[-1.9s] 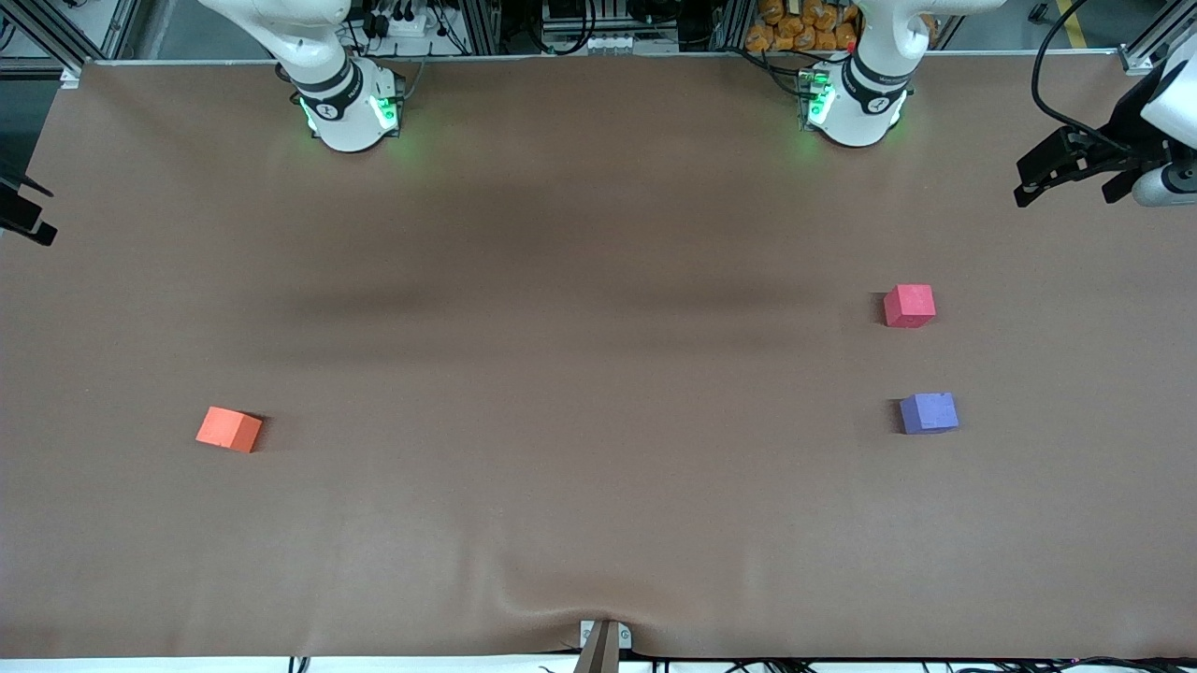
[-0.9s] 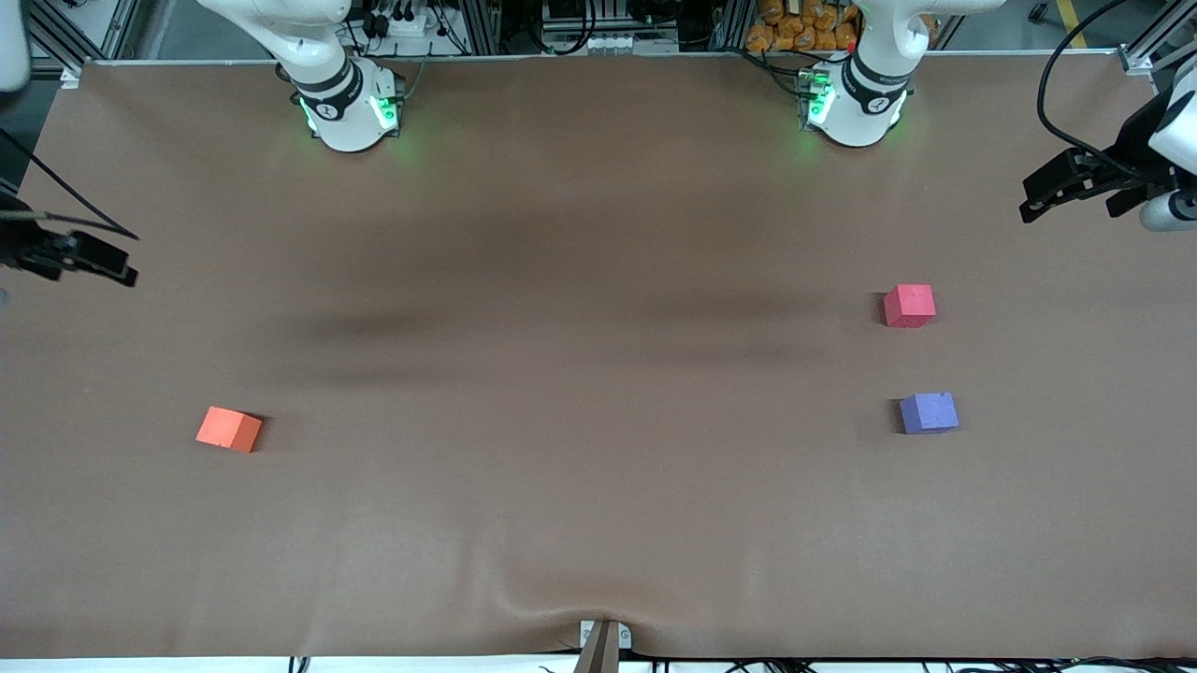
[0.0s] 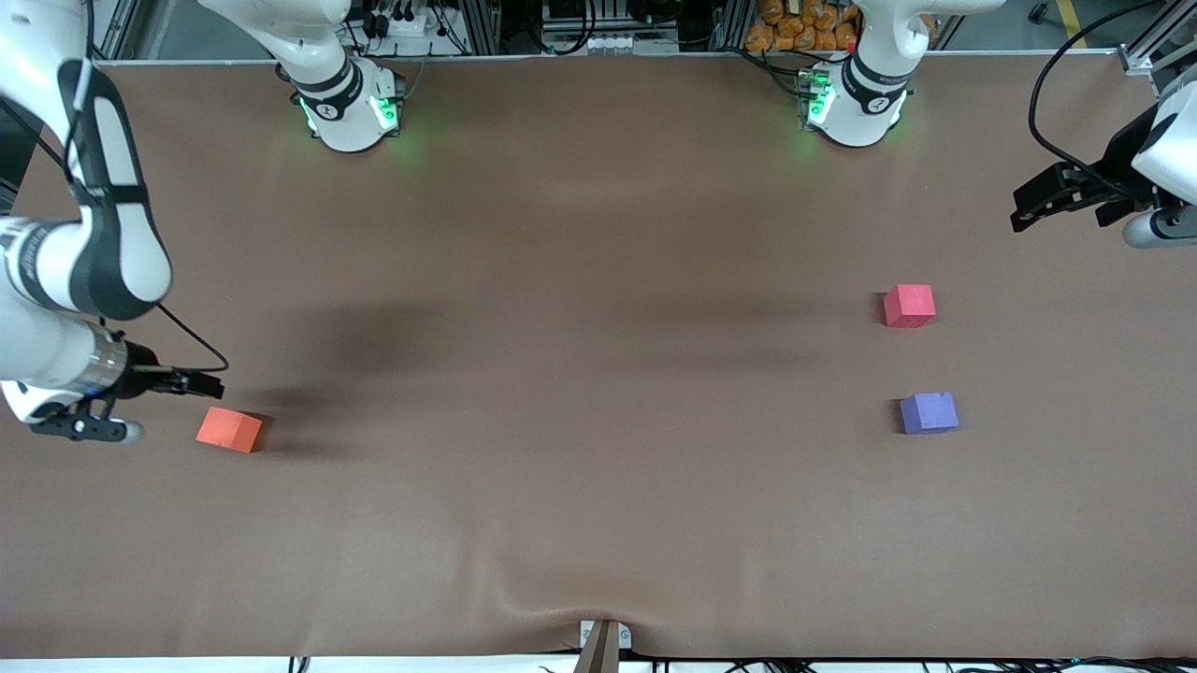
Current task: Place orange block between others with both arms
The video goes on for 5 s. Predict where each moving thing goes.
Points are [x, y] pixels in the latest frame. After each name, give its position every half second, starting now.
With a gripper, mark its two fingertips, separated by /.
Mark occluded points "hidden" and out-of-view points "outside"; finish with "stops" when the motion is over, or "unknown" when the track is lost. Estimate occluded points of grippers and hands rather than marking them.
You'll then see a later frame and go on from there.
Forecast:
orange block: [230, 430] [230, 430] [230, 430] [230, 430] [231, 430] [234, 430] [260, 434] [347, 433] [477, 383] [565, 363] [582, 367]
robot's left gripper: [1018, 226]/[1096, 219] [1009, 232]/[1086, 226] [1004, 235]/[1081, 229] [1001, 240]/[1077, 234] [1000, 246]/[1076, 240] [996, 251]/[1071, 245] [993, 255]/[1067, 249] [990, 263]/[1063, 257] [986, 262]/[1060, 258] [974, 261]/[1048, 258] [973, 261]/[1047, 258]
robot's right gripper: [165, 386]/[218, 392] [182, 413]/[233, 418] [184, 435]/[234, 440] [192, 434]/[240, 439] [203, 431]/[249, 436] [215, 433]/[247, 434] [229, 440]/[262, 437] [333, 440]/[365, 425] [473, 398]/[496, 372] [569, 372]/[578, 341] [603, 384]/[606, 354]

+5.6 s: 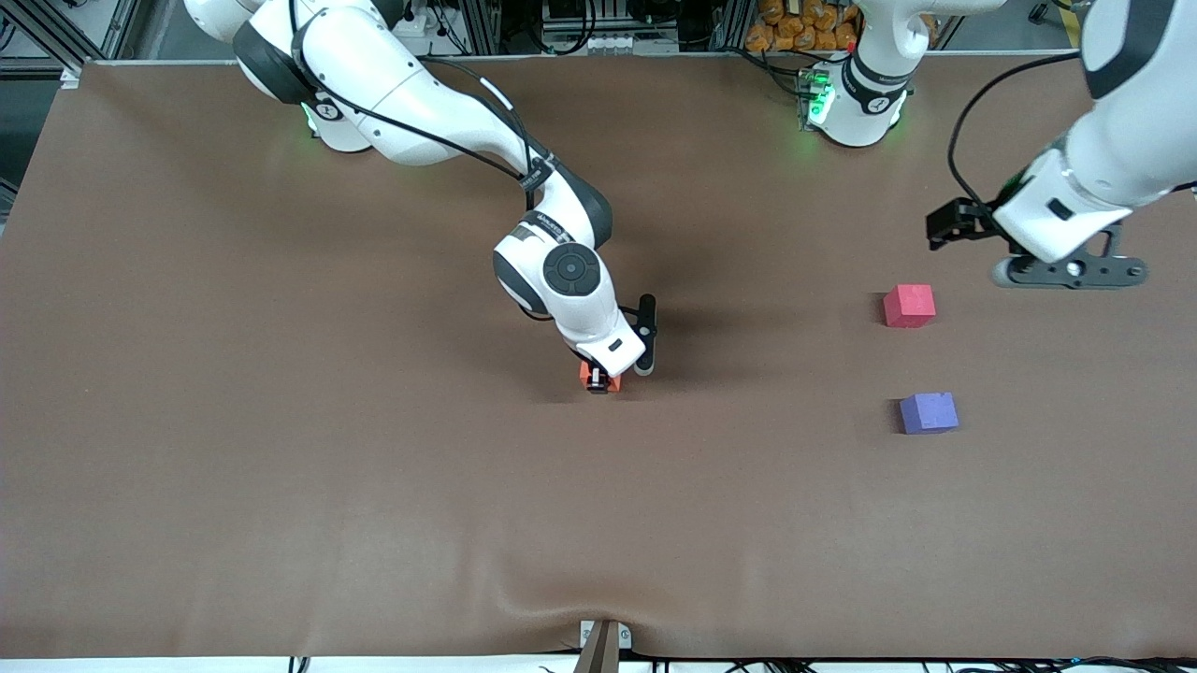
robot's left gripper: [934, 244]/[1007, 245] [913, 239]/[986, 242] [901, 253]/[973, 258] [893, 267]/[964, 272] [879, 273]/[950, 279] [830, 297]/[899, 299] [773, 335]/[837, 333] [724, 340]/[785, 340] [707, 332]/[770, 335] [687, 324]/[749, 322] [682, 327]/[744, 325]
robot's right gripper: [605, 383]/[607, 353] [610, 387]/[611, 345] [615, 391]/[616, 345] [575, 415]/[583, 365] [412, 447]/[443, 394] [357, 439]/[395, 389] [327, 433]/[368, 385] [326, 430]/[367, 382] [269, 431]/[318, 384] [209, 396]/[271, 357] [110, 331]/[183, 306]

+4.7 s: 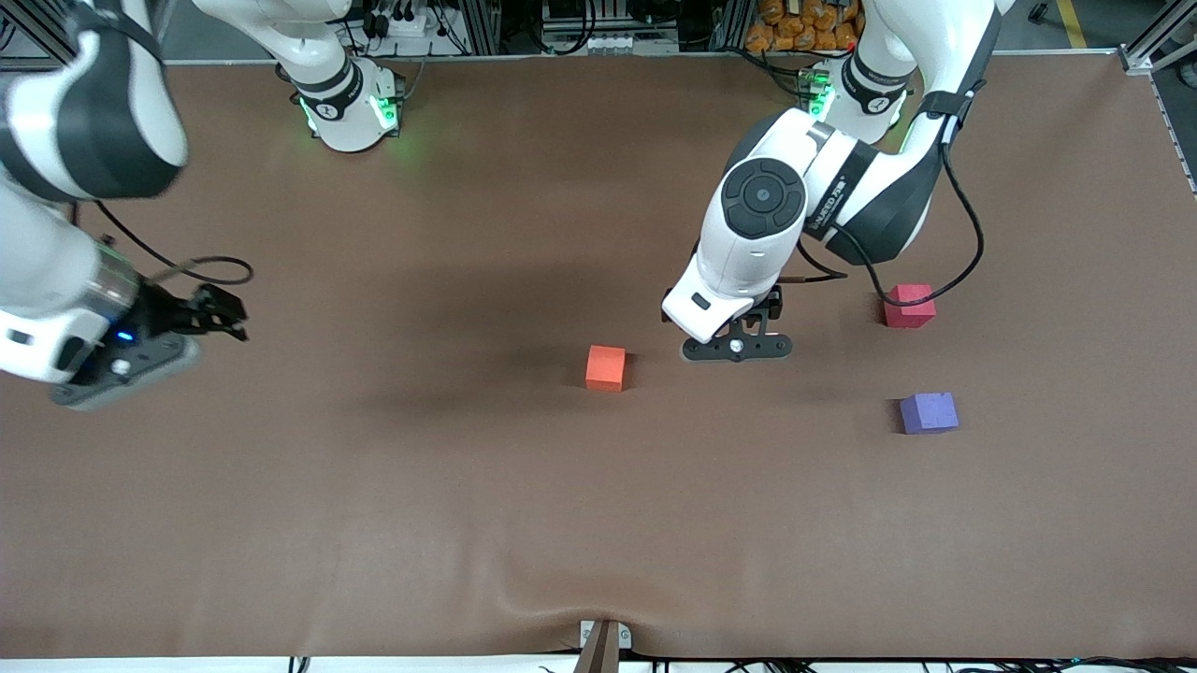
orange block: [606, 368] [606, 368] [606, 368] [606, 368] [606, 368] [606, 368] [606, 368] [653, 368] [779, 356] [861, 352] [919, 353]
robot's left gripper: [684, 323]/[745, 321] [679, 326]/[741, 324] [622, 335]/[680, 336] [582, 355]/[635, 358] [583, 365]/[633, 368] [580, 367]/[629, 369] [589, 369]/[622, 370] [617, 371]/[648, 370] [764, 351]/[799, 346] [876, 348]/[909, 347] [914, 353]/[945, 354]
robot's right gripper: [174, 368]/[242, 337] [70, 301]/[147, 284] [58, 253]/[135, 250] [27, 229]/[96, 232] [23, 222]/[100, 227] [22, 208]/[98, 214] [6, 198]/[84, 204] [12, 192]/[90, 198] [17, 193]/[95, 198] [18, 196]/[96, 201] [18, 206]/[96, 211]

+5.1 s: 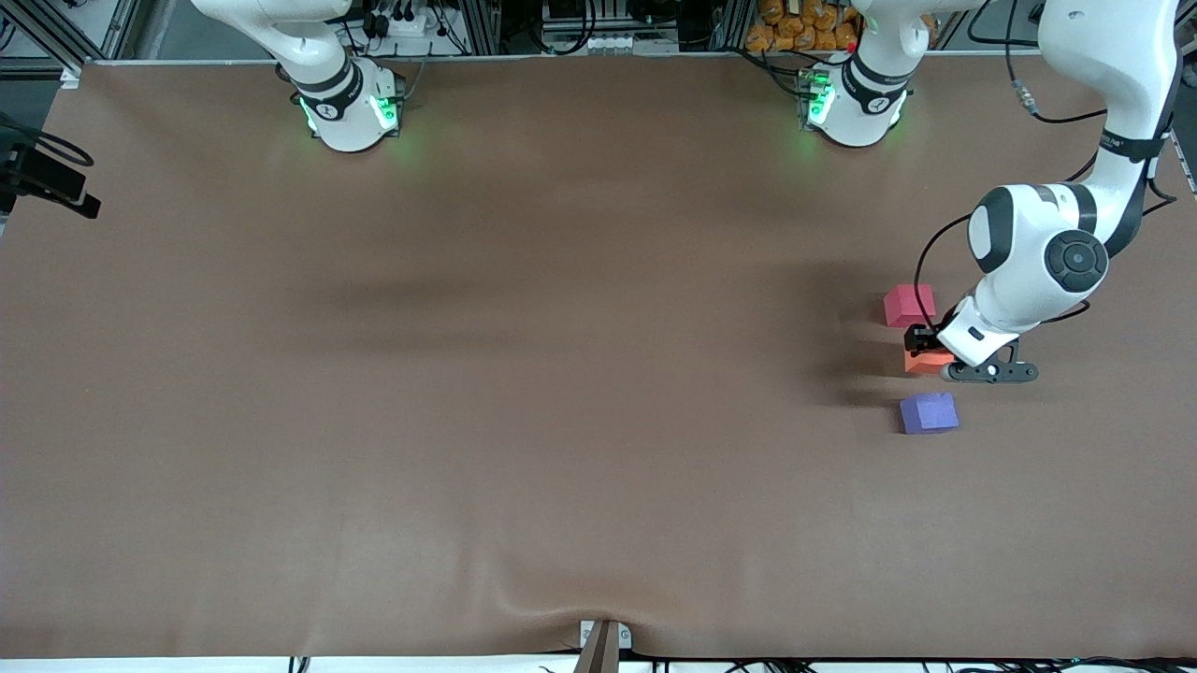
robot's left gripper: [915, 353]/[945, 353] [911, 353]/[940, 353] [907, 355]/[936, 355] [906, 356]/[936, 356] [926, 360]/[979, 359] [970, 324]/[1033, 317] [1035, 304]/[1109, 295] [1045, 303]/[1121, 294] [1053, 280]/[1131, 272] stops

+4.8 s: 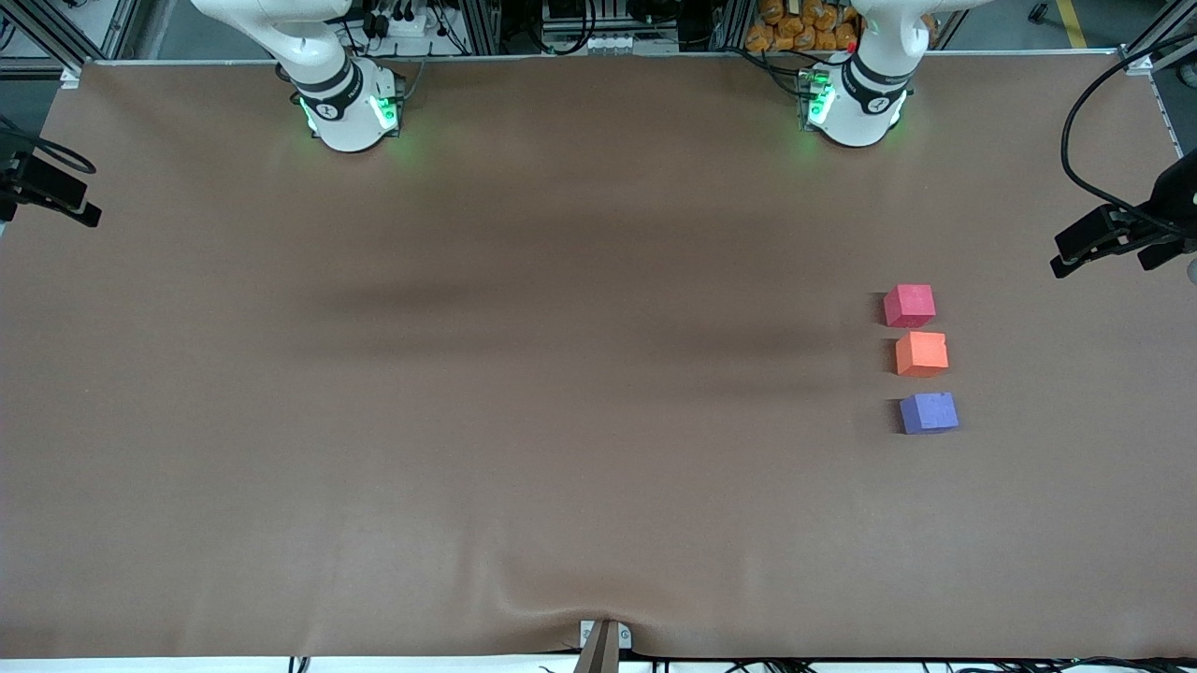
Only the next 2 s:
robot's left gripper: [1059, 271]/[1140, 263] [1012, 270]/[1091, 267] [1012, 264]/[1090, 260] [1043, 240]/[1123, 233] [1043, 230]/[1124, 223]

